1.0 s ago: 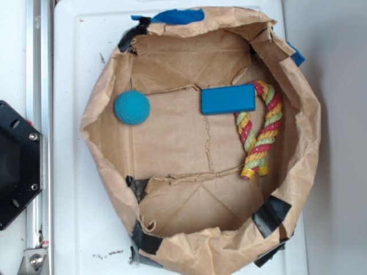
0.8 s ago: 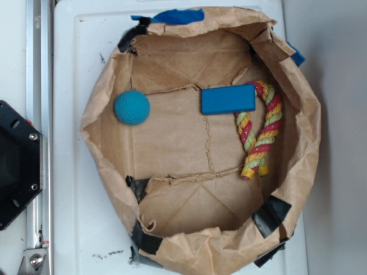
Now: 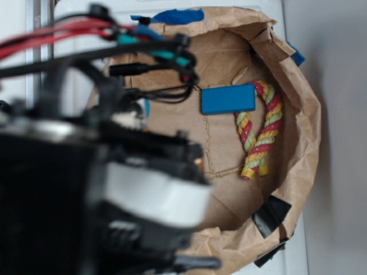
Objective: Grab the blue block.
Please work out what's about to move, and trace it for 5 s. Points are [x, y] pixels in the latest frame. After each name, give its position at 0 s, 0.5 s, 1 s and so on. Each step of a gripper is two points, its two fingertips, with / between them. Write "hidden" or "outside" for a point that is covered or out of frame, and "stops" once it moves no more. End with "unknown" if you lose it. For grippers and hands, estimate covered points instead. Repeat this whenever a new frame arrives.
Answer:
blue rectangular block: [228, 99] hidden hidden hidden hidden [228, 99] [228, 99] [227, 100] [226, 102] [226, 104] [212, 117]
black robot gripper: [136, 221]/[131, 127] [193, 185]/[193, 105] [221, 179]/[227, 106] [223, 171]/[229, 105] [219, 158]/[224, 94] [216, 140]/[221, 79] [226, 133]/[230, 74] [232, 131]/[235, 76] [233, 129]/[237, 81] [233, 120]/[237, 91] [217, 132]/[222, 105]

